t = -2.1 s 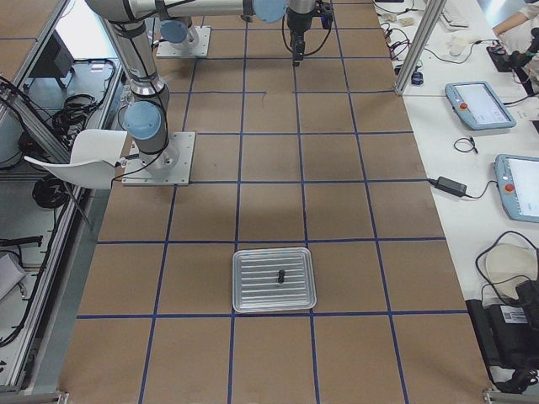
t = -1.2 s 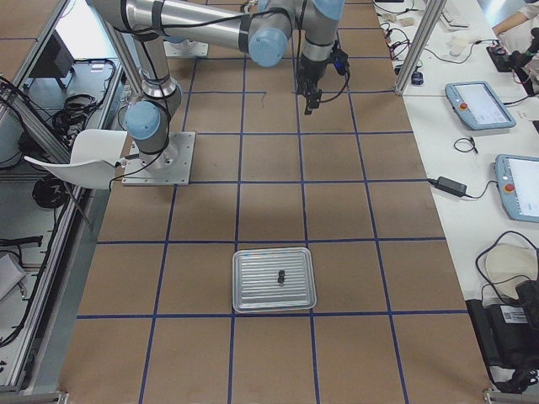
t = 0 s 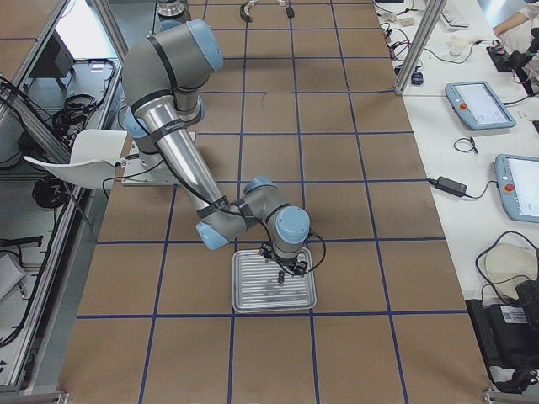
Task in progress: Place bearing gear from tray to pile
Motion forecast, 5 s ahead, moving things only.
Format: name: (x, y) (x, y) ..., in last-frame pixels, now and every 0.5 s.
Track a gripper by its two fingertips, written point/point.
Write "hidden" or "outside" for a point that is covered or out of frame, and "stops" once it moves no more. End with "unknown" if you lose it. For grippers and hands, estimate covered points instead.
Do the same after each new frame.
small black bearing gear: (281, 273) hidden hidden hidden hidden hidden (300, 244) (302, 193) (304, 119) (290, 93) (280, 77)
robot's right gripper: (269, 261)/(293, 274) (267, 269)/(288, 278) (268, 268)/(288, 277) (272, 268)/(288, 274) (281, 269)/(291, 273) (285, 271)/(291, 273) (293, 258)/(298, 260) (308, 186)/(313, 189) (306, 116)/(309, 119) (290, 77)/(291, 80) (282, 74)/(284, 79)

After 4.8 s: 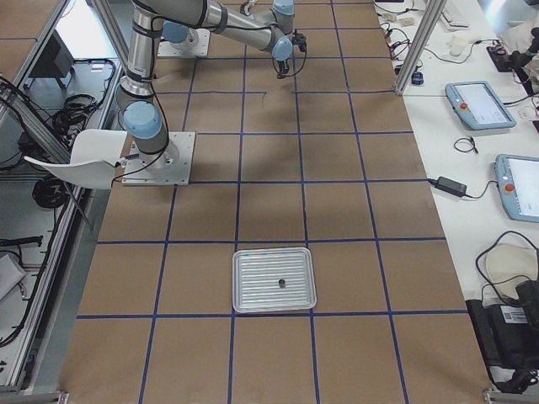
small black bearing gear: (280, 77) hidden hidden (279, 82) (279, 82) (279, 82) (278, 84) (278, 83) (283, 72) (287, 61) (291, 50)
robot's left gripper: outside outside outside/(287, 0) (286, 21)/(283, 32) (288, 50)/(284, 61) (288, 65)/(284, 77) (286, 74)/(281, 85) (283, 74)/(278, 85) (280, 77)/(277, 84) (278, 77)/(276, 80) (293, 44)/(292, 47)
robot's right gripper: (281, 75)/(282, 78) (299, 73)/(299, 85) (313, 114)/(311, 131) (294, 196)/(293, 219) (284, 259)/(284, 284) (283, 266)/(284, 291) (282, 272)/(284, 288) (282, 275)/(284, 288) (284, 276)/(285, 283) (311, 226)/(313, 232) (317, 146)/(318, 150)

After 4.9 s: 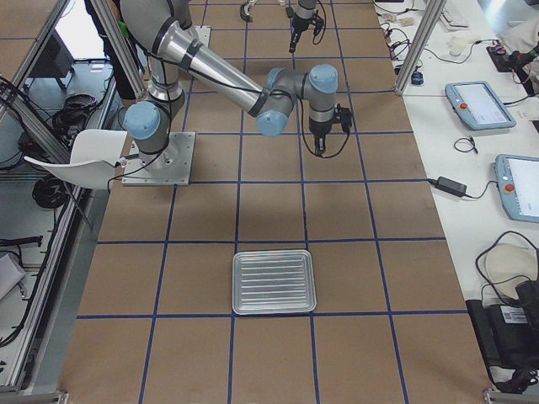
robot's left gripper: (291, 50)/(290, 53) (297, 15)/(296, 18) (289, 6)/(289, 8) (278, 2)/(277, 4) (271, 5)/(271, 7) (268, 6)/(268, 8) (270, 3)/(269, 8) outside/(287, 8) (302, 17)/(302, 28) (296, 44)/(294, 56) (283, 62)/(281, 75)
robot's right gripper: (318, 153)/(319, 158) (298, 95)/(298, 99) (279, 76)/(279, 80) (292, 71)/(291, 82) (310, 61)/(314, 77) (298, 31)/(303, 46) (293, 48)/(298, 64) (296, 57)/(300, 73) stops

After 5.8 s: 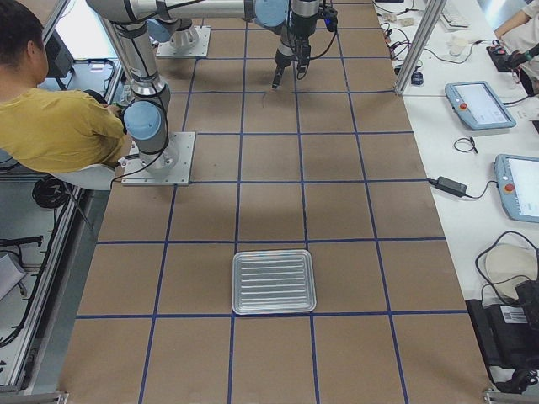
robot's left gripper: (277, 74)/(274, 86) (276, 79)/(274, 85) (278, 77)/(277, 81) (291, 51)/(290, 55) (290, 12)/(291, 16) (272, 1)/(273, 4) (268, 5)/(270, 8) (269, 7)/(270, 10) (270, 8)/(271, 11) (270, 8)/(271, 12) (272, 2)/(275, 9)

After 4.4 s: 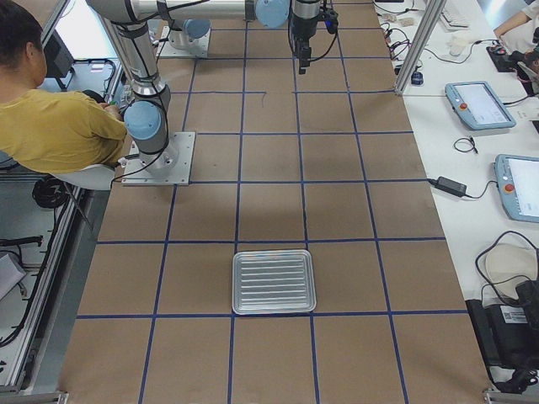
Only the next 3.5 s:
robot's left gripper: (270, 8)/(271, 11) (271, 4)/(273, 10) outside outside outside outside outside outside

